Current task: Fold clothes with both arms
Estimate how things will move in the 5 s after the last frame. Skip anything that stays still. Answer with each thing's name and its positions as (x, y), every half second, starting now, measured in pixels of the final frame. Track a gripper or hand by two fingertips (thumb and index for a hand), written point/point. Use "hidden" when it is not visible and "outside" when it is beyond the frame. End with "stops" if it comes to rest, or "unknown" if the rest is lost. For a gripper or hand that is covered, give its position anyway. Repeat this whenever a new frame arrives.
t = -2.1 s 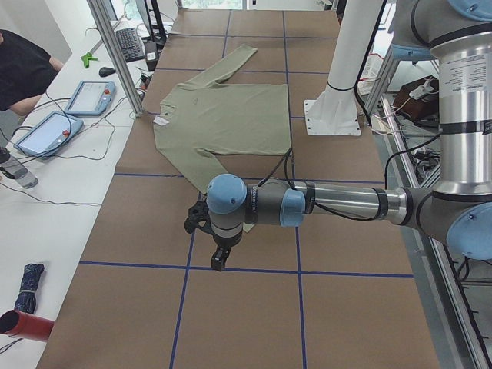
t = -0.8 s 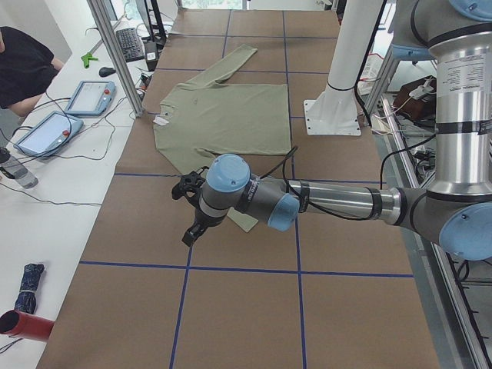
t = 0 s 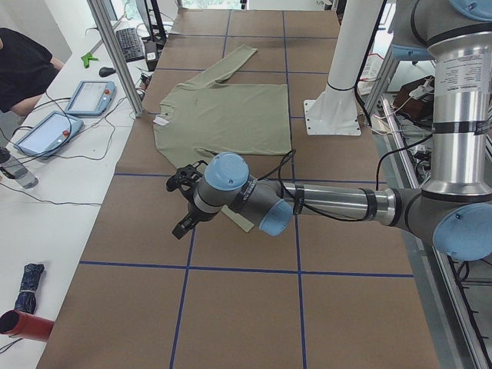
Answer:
robot's right gripper: (243, 12)/(242, 6) (240, 33)/(241, 29) (242, 45)/(243, 40) (244, 48)/(245, 44) (244, 49)/(244, 44) (242, 50)/(242, 46) (242, 50)/(242, 46) (242, 50)/(243, 46) (243, 50)/(243, 48) (241, 48)/(241, 47) (237, 41)/(237, 41)

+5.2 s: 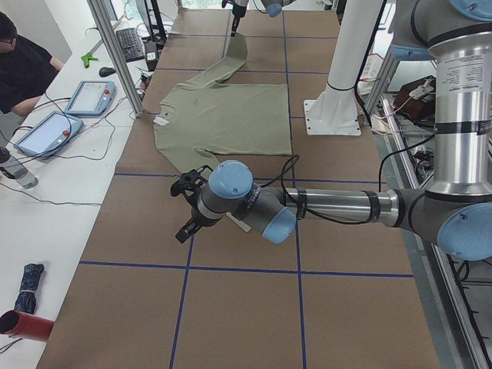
robot's left gripper: (184, 237)/(205, 218) (184, 237)/(205, 218) (185, 239)/(206, 220) (186, 240)/(207, 221) (186, 240)/(207, 221) (184, 238)/(205, 219) (171, 223)/(192, 205) (195, 210)/(214, 195) (225, 210)/(242, 197) (245, 210)/(259, 197) (252, 216)/(265, 204)
robot's right gripper: (232, 38)/(232, 38) (212, 43)/(212, 43) (189, 70)/(190, 70) (195, 100)/(195, 100) (198, 108)/(198, 107) (194, 110)/(199, 105) (186, 101)/(196, 91) (188, 70)/(193, 60) (206, 36)/(206, 29) (225, 22)/(224, 15) (228, 20)/(227, 14)

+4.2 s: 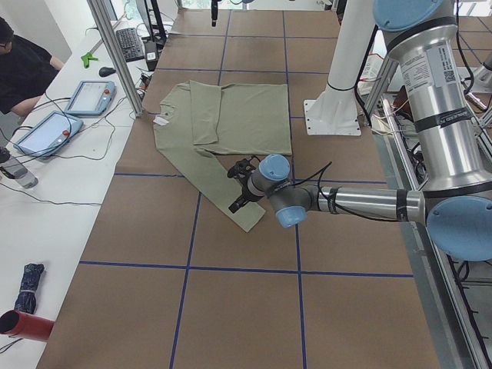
olive green long-sleeve shirt: (218, 131) (218, 131) (218, 131) (218, 131) (218, 131) (219, 130) (219, 128) (219, 125) (220, 123) stops
robot's left gripper: (233, 209)/(250, 196) (249, 212)/(263, 199) (253, 217)/(265, 206) (254, 218)/(265, 208) (257, 218)/(264, 211) (257, 211)/(257, 211) (227, 188)/(227, 188) (195, 142)/(195, 142) (182, 106)/(182, 105) (193, 83)/(193, 82) (211, 80)/(211, 80)
robot's right gripper: (215, 28)/(214, 21) (227, 21)/(226, 14) (228, 20)/(227, 14) (228, 20)/(227, 14) (228, 20)/(227, 14) (228, 20)/(227, 14) (232, 19)/(231, 12) stops

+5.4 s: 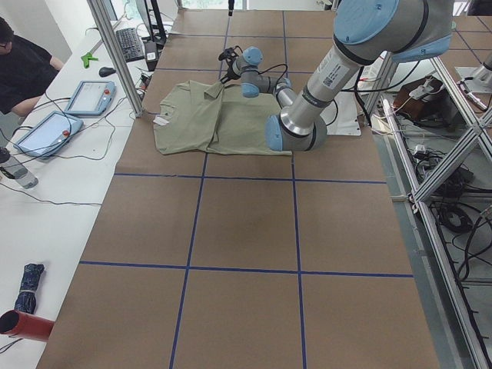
bystander's hand: outside outside outside (49, 79)/(54, 81) (51, 70)/(57, 73) (53, 61)/(61, 64) (53, 61)/(61, 64) (53, 61)/(61, 64) (54, 62)/(61, 64) stops
robot's left gripper: (223, 82)/(224, 82) (222, 83)/(230, 75) (208, 96)/(219, 85) (191, 121)/(206, 110) (188, 132)/(204, 121) stops
robot's right gripper: (231, 18)/(231, 11) (229, 19)/(229, 12) (220, 36)/(219, 29) (213, 65)/(213, 56) (210, 91)/(211, 79) (213, 102)/(214, 92) (215, 105)/(215, 96) (215, 106)/(215, 99) (215, 103)/(215, 103) (213, 93)/(213, 93) (213, 81)/(213, 81)

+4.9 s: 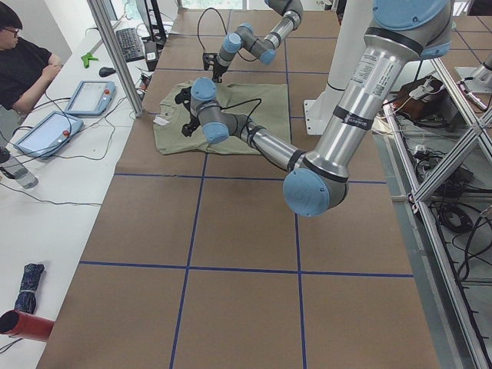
bystander's hand: (55, 65)/(61, 67) (55, 65)/(61, 67) (45, 62)/(51, 62) (14, 51)/(21, 49) (2, 49)/(9, 44) stops
robot's left gripper: (190, 135)/(206, 124) (190, 133)/(206, 122) (199, 132)/(211, 118) (237, 133)/(243, 115) (272, 142)/(272, 127) (285, 155)/(284, 141) (286, 157)/(285, 145) (287, 154)/(287, 149) (287, 145)/(287, 144) (288, 139)/(288, 138) (288, 138)/(288, 137)
robot's right gripper: (213, 83)/(213, 82) (211, 83)/(211, 80) (219, 85)/(220, 77) (249, 76)/(252, 70) (269, 76)/(272, 72) (271, 76)/(274, 72) (271, 76)/(274, 72) (271, 76)/(274, 72) (275, 80)/(280, 76) (284, 86)/(287, 82) (283, 87)/(287, 83)

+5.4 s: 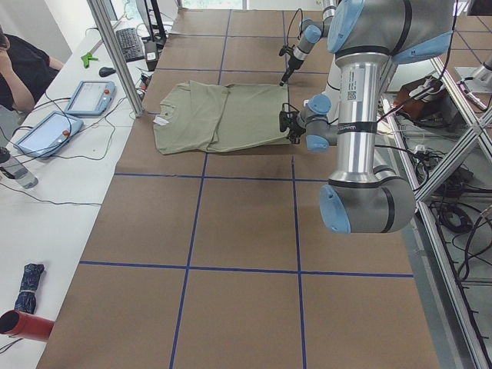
olive green long-sleeve shirt: (221, 117) (221, 117) (221, 117) (221, 116) (221, 115) (236, 111) (235, 114) (234, 117) stops
robot's left gripper: (288, 138)/(288, 138) (288, 138)/(288, 137) (288, 138)/(288, 137) (288, 137)/(288, 136) (289, 134)/(289, 133) (303, 107)/(303, 106) (301, 91)/(301, 90) (255, 105)/(255, 104) (217, 119)/(217, 119) (201, 137)/(201, 137) (197, 148)/(198, 147)
robot's right gripper: (280, 87)/(283, 83) (280, 87)/(282, 84) (280, 88)/(283, 85) (281, 88)/(281, 88) (279, 83)/(279, 83) (290, 60)/(290, 60) (286, 46)/(286, 46) (257, 55)/(257, 55) (228, 64)/(228, 64) (207, 75)/(207, 75) (202, 74)/(202, 74)

